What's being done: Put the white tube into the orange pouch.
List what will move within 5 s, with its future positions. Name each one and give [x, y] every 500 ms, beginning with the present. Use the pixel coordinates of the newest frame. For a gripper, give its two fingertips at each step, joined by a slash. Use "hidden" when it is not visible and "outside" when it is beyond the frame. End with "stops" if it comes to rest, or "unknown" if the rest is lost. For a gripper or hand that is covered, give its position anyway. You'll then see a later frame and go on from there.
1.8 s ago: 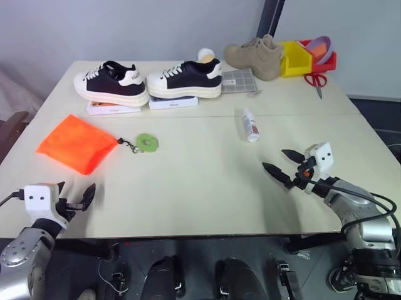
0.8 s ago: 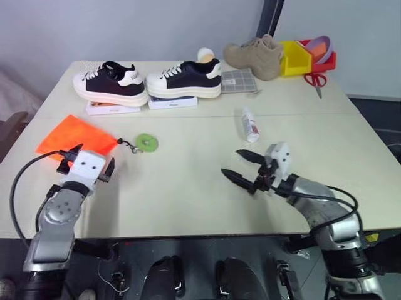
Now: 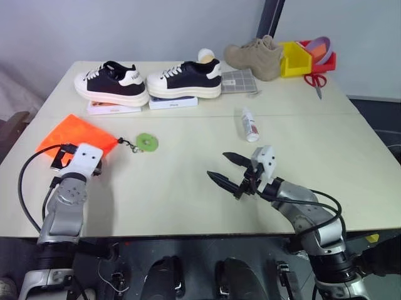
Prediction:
orange drawstring pouch: [77, 144] [94, 146] [111, 149] [126, 151] [126, 152] [127, 152] [126, 153] [125, 154] [127, 153] [140, 158] [149, 166]
white tube: [250, 125] [250, 125] [250, 125] [250, 126] [249, 127] [248, 127] [229, 140] [206, 156] [186, 167] [172, 168] [167, 168]
green ring charm: [147, 142] [150, 142] [152, 142] [162, 144] [162, 145] [163, 145] [162, 145] [160, 146] [161, 146] [165, 147] [168, 147]
left gripper: [80, 152]/[98, 159] [108, 152]/[120, 157] [136, 152]/[142, 155] [151, 151]/[155, 154] [146, 153]/[150, 155] [141, 154]/[146, 157] [146, 153]/[150, 155] [148, 151]/[153, 153] [153, 151]/[157, 152] [166, 157]/[172, 159] [174, 169]/[182, 173]
right gripper: [207, 171]/[222, 153] [215, 162]/[232, 146] [223, 153]/[241, 138] [231, 145]/[250, 133] [235, 140]/[252, 133] [239, 135]/[254, 132] [228, 150]/[241, 143] [214, 169]/[225, 158] [196, 179]/[207, 167] [182, 178]/[192, 166] [174, 177]/[182, 162]

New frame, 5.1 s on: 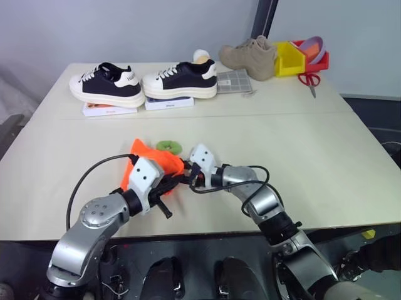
orange drawstring pouch: [150, 168] [152, 170] [147, 175] [144, 177] [145, 178] [152, 176] [155, 174] [157, 173] stops
white tube: [166, 169] [167, 180] [162, 184] [159, 186] [161, 186] [165, 183] [169, 183] [173, 183] [175, 183] [172, 181] [163, 179]
green ring charm: [169, 148] [170, 148] [168, 151] [167, 152] [173, 148] [202, 130] [212, 140] [223, 150] [226, 153] stops
left gripper: [175, 172]/[184, 176] [159, 190]/[169, 194] [154, 196]/[162, 203] [149, 190]/[160, 202] [145, 185]/[157, 196] [134, 164]/[147, 171] [144, 165]/[156, 173] [154, 165]/[165, 174] [153, 163]/[164, 173] [150, 166]/[161, 177] [147, 166]/[158, 177]
right gripper: [172, 177]/[180, 161] [173, 186]/[183, 161] [177, 166]/[191, 147] [172, 153]/[188, 140] [176, 149]/[185, 142] [208, 131]/[214, 128] [211, 137]/[220, 132] [214, 144]/[227, 136] [217, 174]/[222, 170] [201, 185]/[202, 182] [187, 183]/[188, 180]

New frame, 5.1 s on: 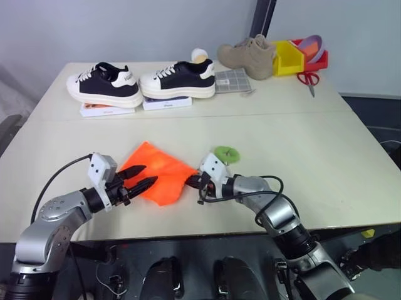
green ring charm: [227, 154] [227, 154] [227, 155] [225, 146] [212, 103] [199, 110] [222, 118] [241, 144] [237, 132] [234, 122] [233, 126]
left gripper: [146, 166]/[158, 177] [146, 166]/[158, 176] [148, 164]/[160, 175] [148, 163]/[160, 174] [155, 151]/[168, 164] [189, 131]/[205, 152] [184, 148]/[197, 168] [172, 148]/[186, 168] [197, 140]/[207, 160] [208, 145]/[215, 163] [207, 145]/[214, 162]
right gripper: [185, 182]/[186, 179] [212, 182]/[224, 163] [224, 156]/[239, 150] [228, 143]/[234, 140] [219, 99]/[225, 96] [206, 106]/[212, 103] [227, 115]/[234, 113] [244, 143]/[249, 141] [241, 129]/[246, 128] [239, 119]/[244, 117] [238, 122]/[243, 121]

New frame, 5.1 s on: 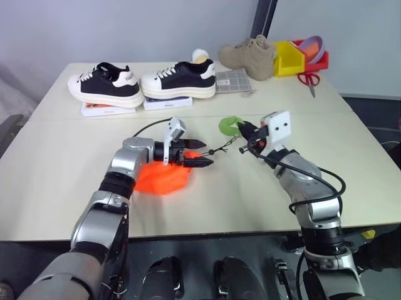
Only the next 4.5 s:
orange drawstring pouch: [161, 172] [161, 172] [161, 172] [161, 172] [161, 172] [160, 172] [158, 171] [150, 172] [146, 174] [150, 171]
green ring charm: [232, 126] [241, 132] [240, 133] [241, 136] [241, 136] [241, 135] [241, 134] [241, 133] [241, 146] [247, 157]
left gripper: [207, 145]/[214, 162] [207, 146]/[214, 163] [211, 151]/[220, 163] [215, 152]/[224, 162] [217, 155]/[222, 160] [211, 157]/[213, 160] [199, 159]/[200, 162] [188, 166]/[190, 169] [182, 166]/[185, 181] [138, 152]/[150, 163]
right gripper: [237, 123]/[242, 121] [246, 129]/[251, 127] [245, 131]/[251, 129] [246, 133]/[251, 132] [246, 133]/[251, 132] [246, 132]/[251, 131] [246, 131]/[252, 130] [246, 131]/[251, 129] [241, 137]/[252, 134] [239, 148]/[254, 141]

